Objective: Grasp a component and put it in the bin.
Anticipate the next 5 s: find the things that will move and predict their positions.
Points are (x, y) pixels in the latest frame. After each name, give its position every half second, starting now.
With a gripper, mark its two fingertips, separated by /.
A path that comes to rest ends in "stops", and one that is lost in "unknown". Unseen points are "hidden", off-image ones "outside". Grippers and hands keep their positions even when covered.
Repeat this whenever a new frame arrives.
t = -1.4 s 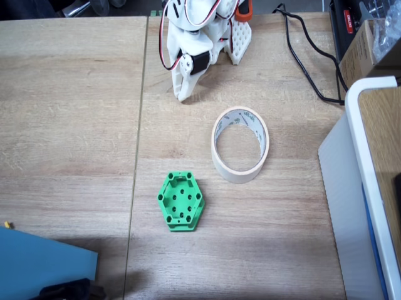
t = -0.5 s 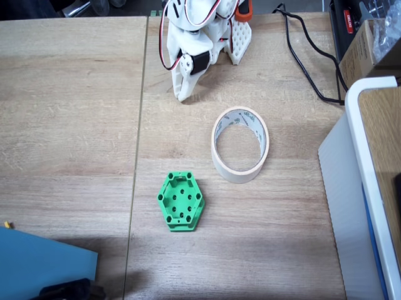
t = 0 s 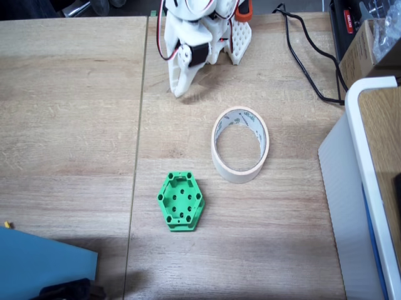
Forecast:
gripper: (175, 90)/(175, 90) (156, 76)/(156, 76) (164, 99)/(164, 99) (158, 124)/(168, 130) (156, 141)/(168, 148) (168, 163)/(182, 168) (174, 165)/(187, 169) (161, 160)/(174, 166) (154, 158)/(165, 164) (156, 158)/(168, 164) (159, 167)/(171, 172)

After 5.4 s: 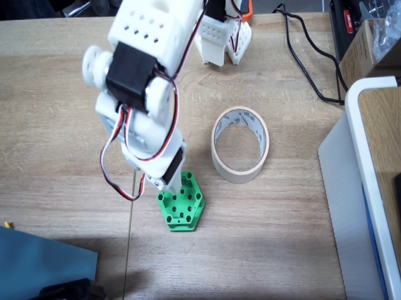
green hexagonal plastic component: (181, 201) (180, 200) (179, 199) (178, 198) (172, 195) (150, 186) (215, 191) (256, 187) (247, 155) (243, 142) (240, 135)
gripper: (162, 167)/(173, 172) (167, 165)/(178, 171) (167, 166)/(173, 169) (167, 166)/(167, 166) (162, 168)/(162, 168) (154, 165)/(154, 165) (211, 169)/(211, 169) (249, 165)/(249, 165) (244, 139)/(244, 139) (240, 127)/(240, 127) (237, 119)/(237, 119)

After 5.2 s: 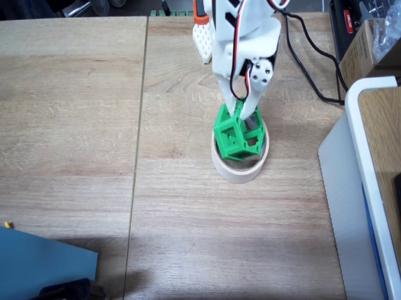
green hexagonal plastic component: (239, 132) (237, 130) (237, 129) (238, 134) (240, 139) stops
gripper: (237, 119)/(237, 119) (236, 117)/(236, 117) (235, 116)/(236, 116) (235, 117)/(245, 118) (238, 122)/(246, 123) (208, 106)/(208, 106) (157, 79)/(157, 79) (169, 88)/(169, 88) (178, 94)/(178, 94) (182, 95)/(182, 95) (185, 95)/(185, 95)

